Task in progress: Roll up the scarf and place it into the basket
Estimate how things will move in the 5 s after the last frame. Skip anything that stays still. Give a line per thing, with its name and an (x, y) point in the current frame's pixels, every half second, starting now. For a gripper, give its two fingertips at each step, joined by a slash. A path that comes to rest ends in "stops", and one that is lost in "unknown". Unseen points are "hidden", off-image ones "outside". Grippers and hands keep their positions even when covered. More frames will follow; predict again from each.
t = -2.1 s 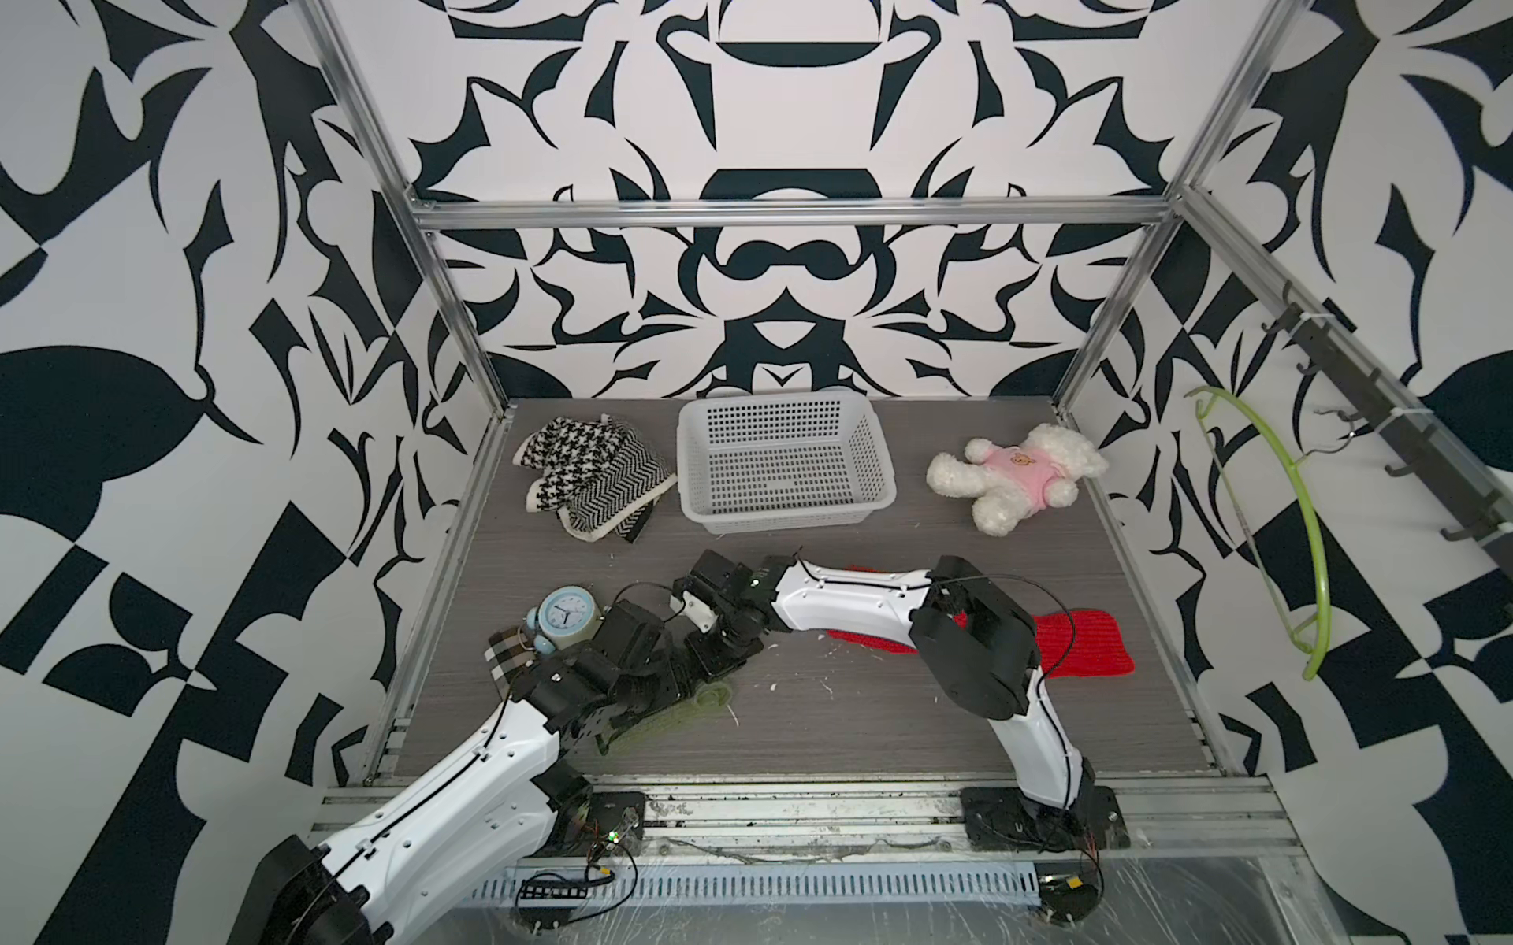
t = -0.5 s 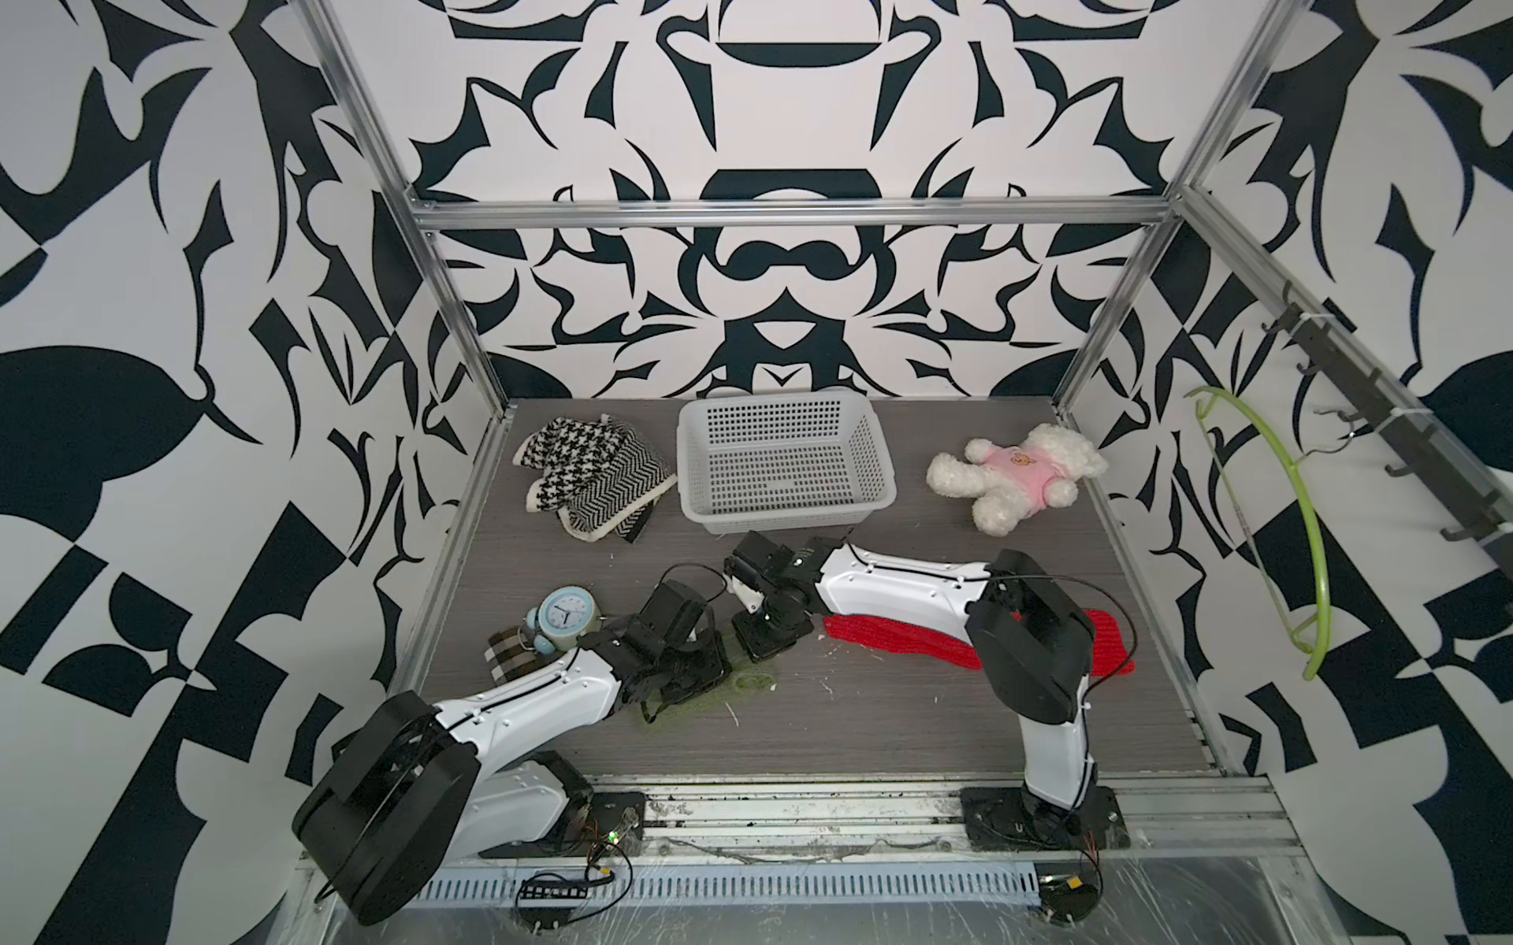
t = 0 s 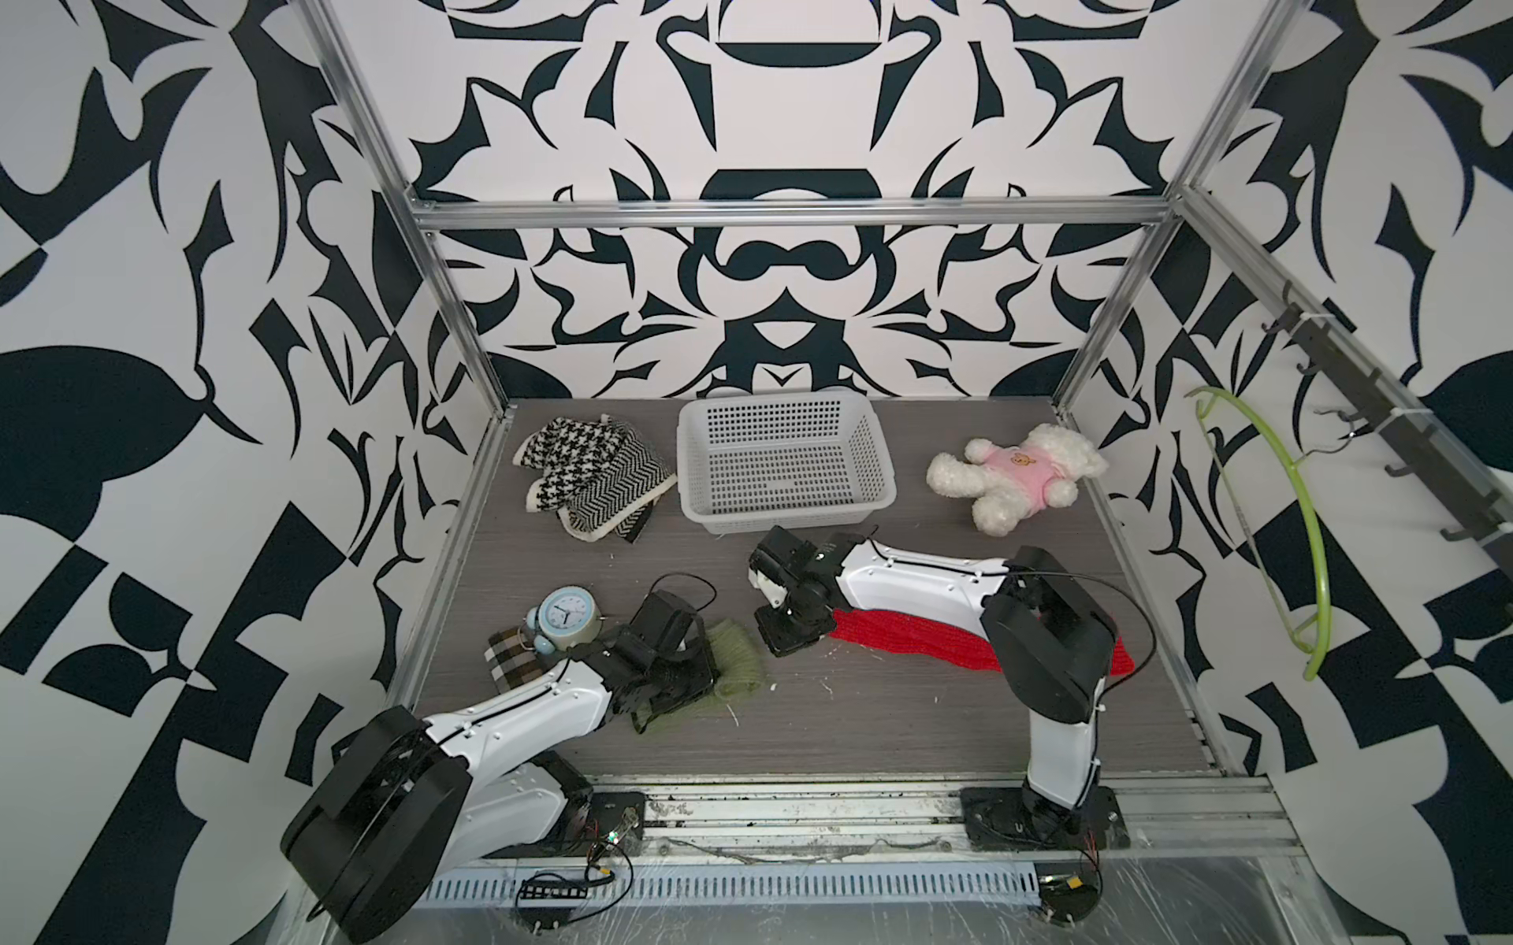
robot's left gripper: (717, 676)/(717, 676) (716, 677)/(716, 677) (713, 678)/(713, 678) (710, 679)/(710, 679) (706, 680)/(706, 680) (689, 682)/(725, 665) (691, 662)/(725, 646) (738, 658)/(750, 653) (743, 668)/(743, 668) stops
robot's right gripper: (776, 651)/(781, 649) (760, 665)/(770, 661) (729, 676)/(748, 670) (713, 678)/(734, 674) (713, 680)/(713, 680) (737, 691)/(737, 691) (769, 684)/(770, 684) (776, 675)/(777, 675) (770, 661)/(770, 661) (743, 674)/(744, 674) (726, 674)/(726, 674)

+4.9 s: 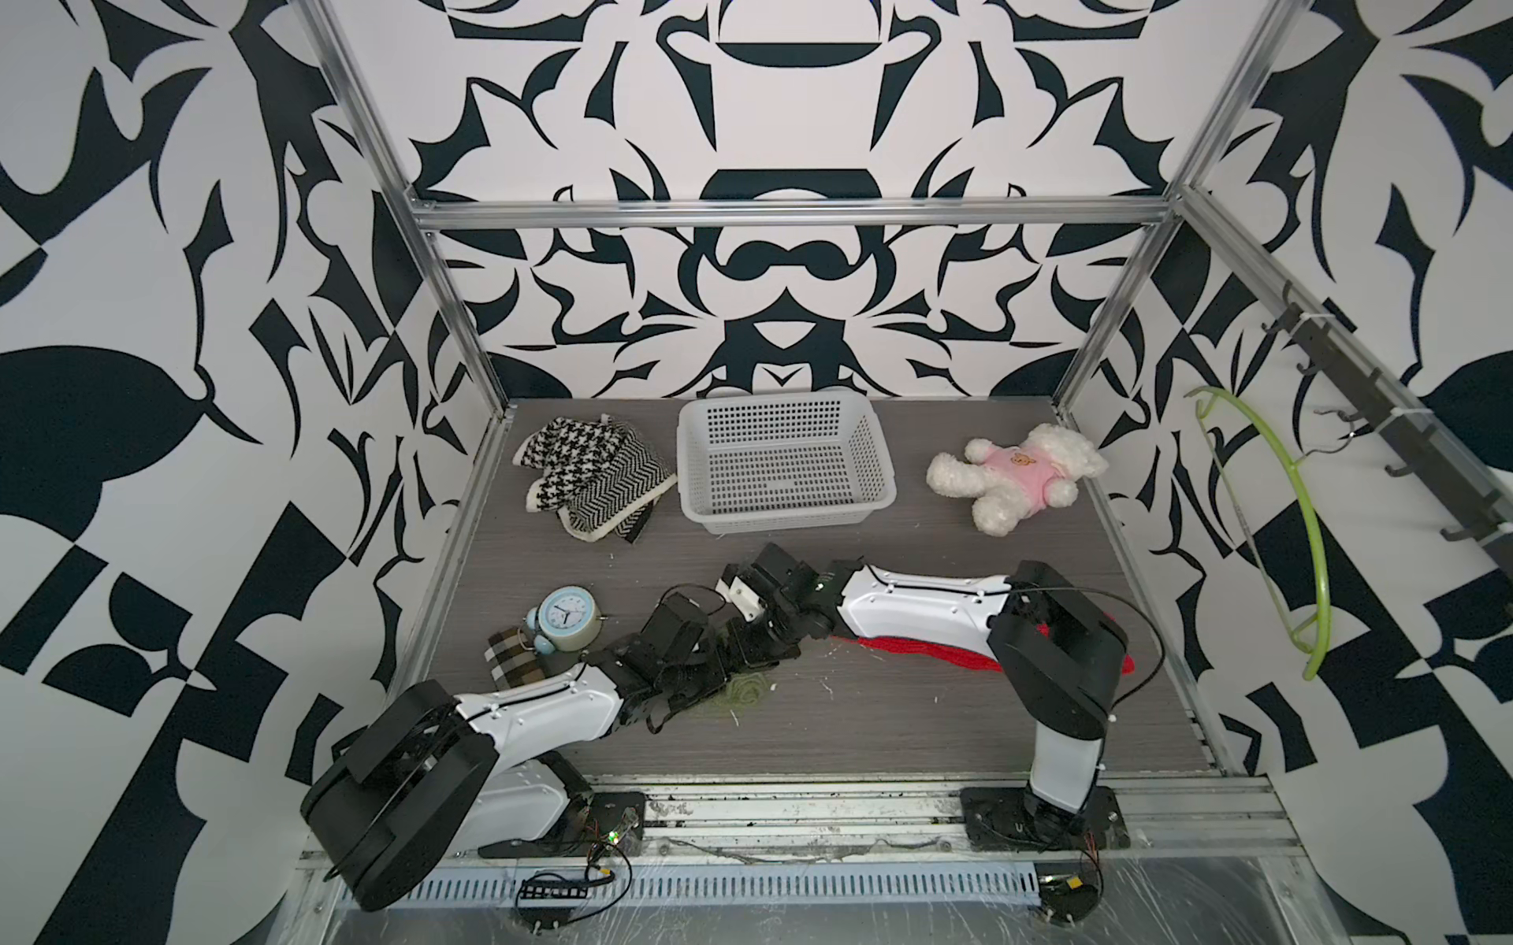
green knitted scarf: (726, 673) (695, 669) (700, 676) (716, 666) (728, 658) (723, 651) (713, 647) (711, 650) (720, 677) (749, 685) (759, 683)
robot's left gripper: (736, 671)/(736, 671) (686, 674)/(718, 655) (691, 679)/(699, 674) (718, 664)/(718, 663) (720, 661)/(720, 661) (722, 659)/(722, 659) (716, 656)/(716, 656) (706, 652)/(706, 652) (680, 679)/(718, 655) (702, 667)/(736, 643) (759, 672)/(775, 663)
robot's right gripper: (730, 674)/(730, 674) (721, 659)/(721, 659) (726, 686)/(727, 685) (751, 672)/(760, 670) (782, 669)/(810, 662) (738, 663)/(763, 661) (711, 659)/(726, 664) (718, 659)/(719, 659) (739, 695)/(740, 695) (786, 687)/(787, 687) (795, 680)/(797, 679)

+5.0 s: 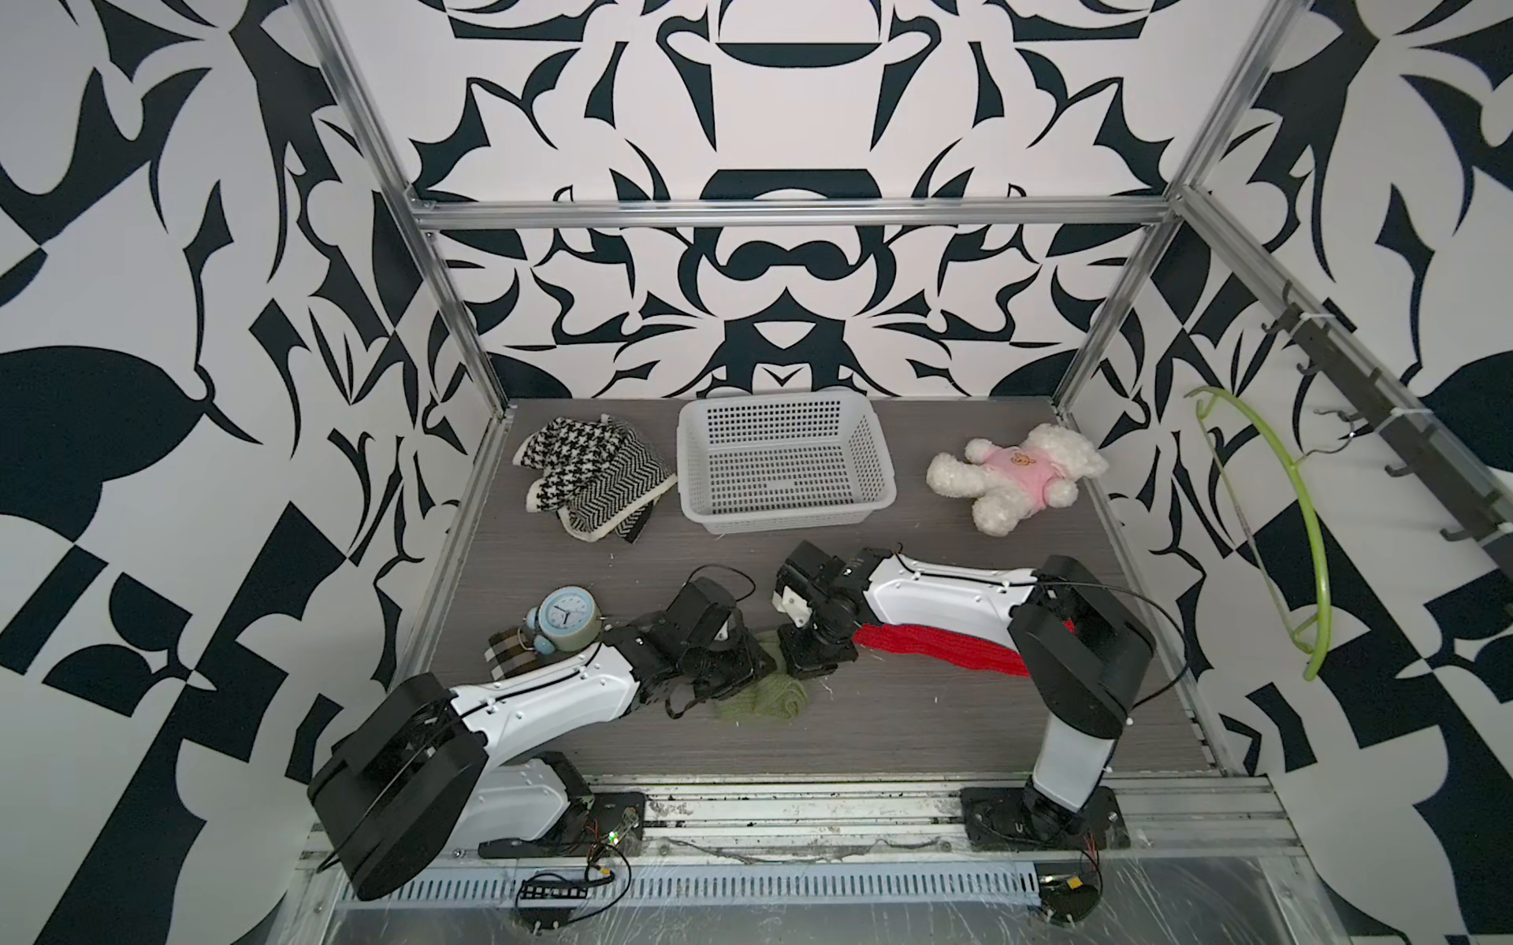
robot's left gripper: (759, 672)/(775, 663) (746, 689)/(746, 689) (745, 688)/(745, 688) (741, 684)/(763, 671) (741, 680)/(754, 673) (746, 678)/(746, 678) (722, 675)/(740, 663) (675, 691)/(709, 668) (693, 672)/(728, 645) (753, 653)/(756, 651) (724, 677)/(724, 677)
robot's right gripper: (795, 680)/(797, 679) (810, 662)/(830, 659) (804, 675)/(830, 671) (777, 674)/(809, 671) (766, 679)/(792, 683) (746, 675)/(757, 681) (753, 674)/(754, 674) (768, 686)/(769, 686) (789, 678)/(790, 678) (790, 674)/(791, 674) (762, 673)/(789, 674)

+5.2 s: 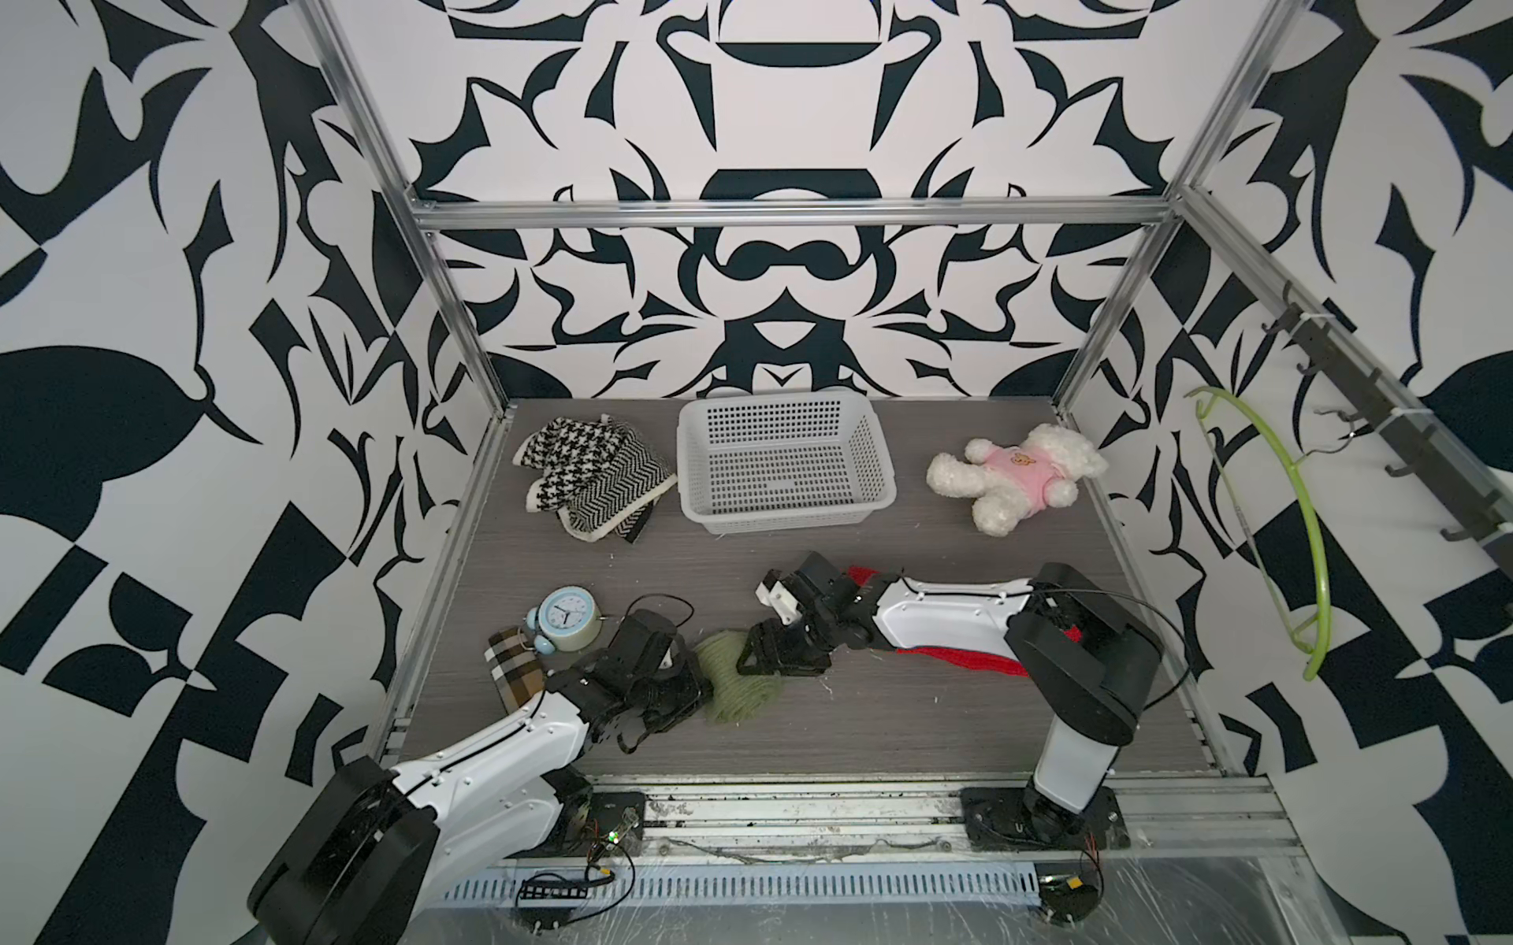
green knitted scarf: (735, 673) (720, 685) (725, 682) (734, 657) (761, 558) (801, 475) (820, 455) (825, 448) stops
robot's left gripper: (715, 689)/(715, 689) (709, 695)/(709, 695) (707, 696)/(707, 696) (663, 673)/(710, 640) (655, 653)/(703, 623) (660, 651)/(707, 620) (667, 651)/(713, 619) (670, 647)/(716, 616) (670, 644)/(716, 613) (675, 642)/(721, 613) (679, 636)/(725, 608)
robot's right gripper: (745, 674)/(775, 675) (711, 701)/(741, 700) (712, 699)/(715, 699) (735, 679)/(739, 679) (779, 451)/(782, 452) (806, 466)/(810, 467) (821, 459)/(825, 459) (822, 451)/(847, 452) (814, 404)/(855, 408) (843, 497)/(899, 493) (847, 609)/(899, 601)

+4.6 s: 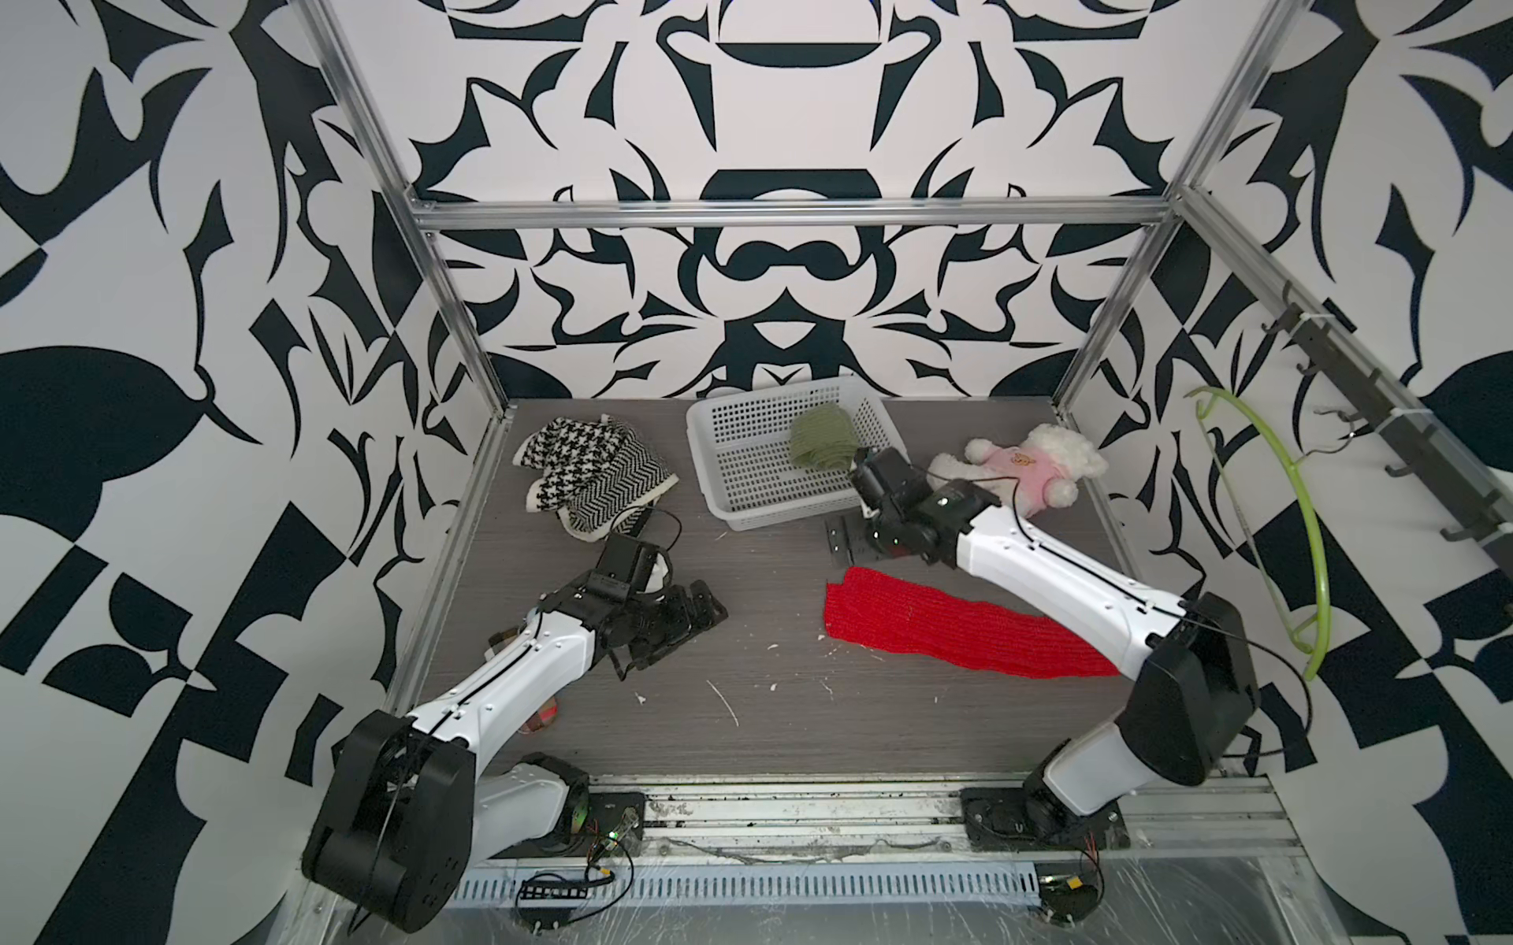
red knitted scarf: (972, 626) (972, 626) (926, 630) (880, 633) (873, 633) (866, 633) (859, 633) (846, 635) (835, 636) (828, 636) (822, 637)
robot's left gripper: (678, 641)/(724, 613) (679, 636)/(725, 608) (654, 585)/(701, 557) (651, 613)/(698, 584) (650, 633)/(697, 602) (656, 635)/(701, 604) (657, 637)/(702, 605) (654, 642)/(699, 610) (649, 648)/(695, 615) (634, 646)/(678, 609) (626, 627)/(668, 589)
robot's right gripper: (839, 540)/(896, 531) (846, 615)/(890, 608) (771, 647)/(796, 638) (767, 638)/(790, 629) (775, 627)/(775, 627) (777, 615)/(777, 615) (769, 623)/(769, 623) (733, 669)/(733, 669) (709, 678)/(730, 667) (695, 674)/(719, 661) (758, 664)/(758, 664)

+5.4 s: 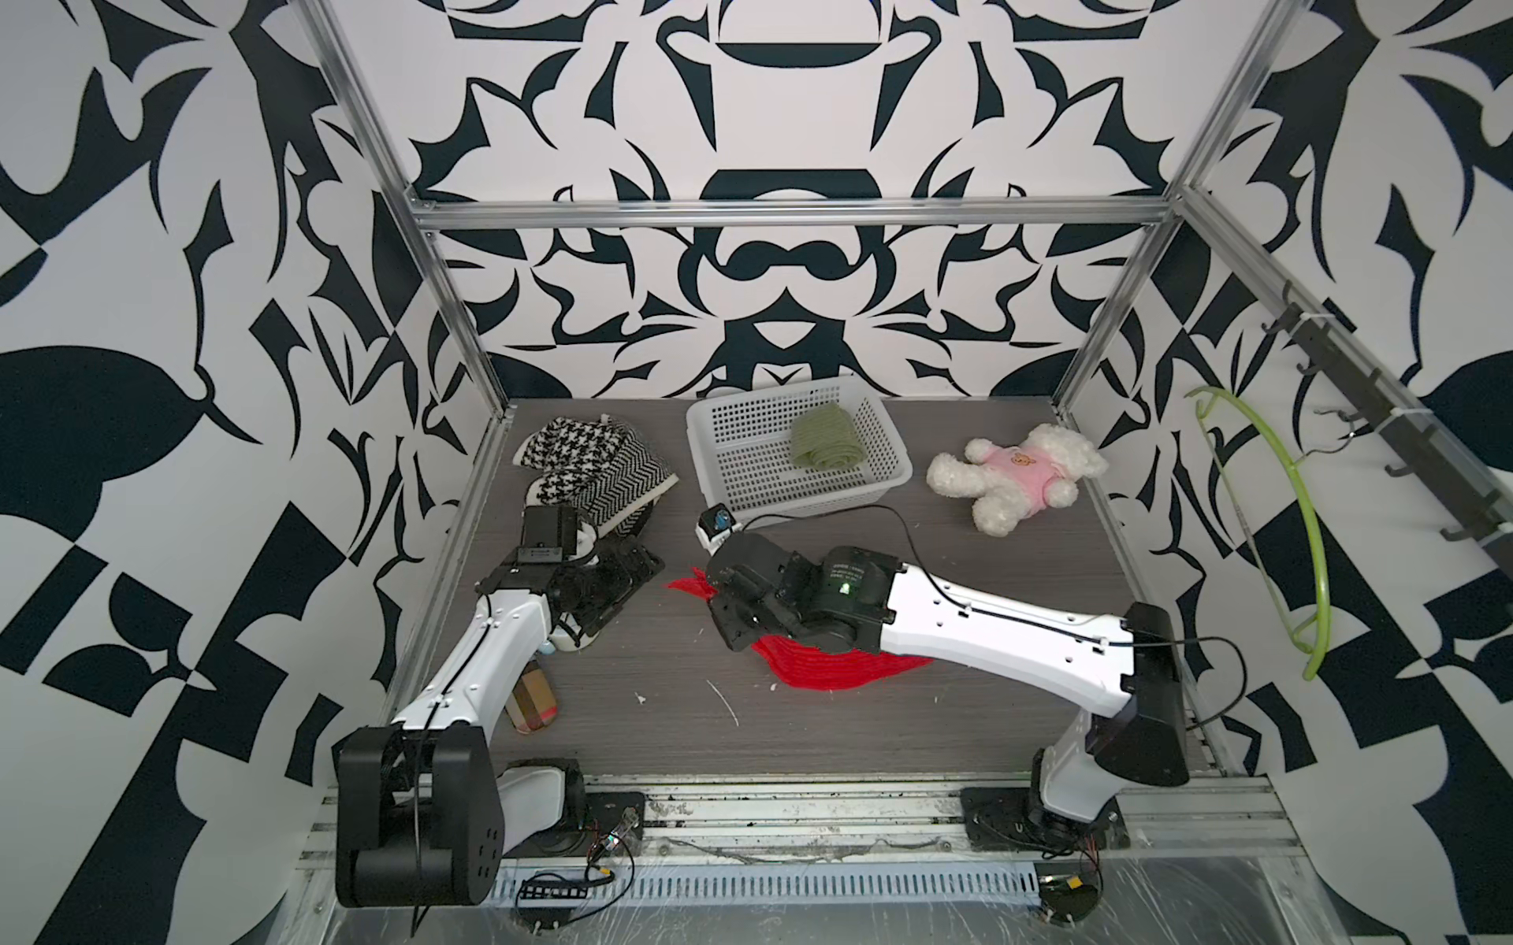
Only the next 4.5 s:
red knitted scarf: (818, 638) (712, 560) (853, 654) (861, 654) (853, 651) (842, 647) (830, 647) (818, 647) (806, 646) (759, 638)
robot's left gripper: (622, 605)/(662, 566) (617, 598)/(654, 558) (623, 603)/(660, 563) (750, 623)/(797, 611) (761, 626)/(809, 608) (708, 624)/(758, 599) (569, 594)/(613, 550) (562, 607)/(603, 562) stops
robot's right gripper: (732, 603)/(732, 603) (777, 505)/(777, 505) (965, 625)/(966, 625) (986, 620)/(987, 620) (987, 619)/(1011, 630) (932, 597)/(956, 603) (727, 637)/(748, 630) (685, 650)/(706, 642) (712, 642)/(713, 642) (656, 592)/(656, 591)

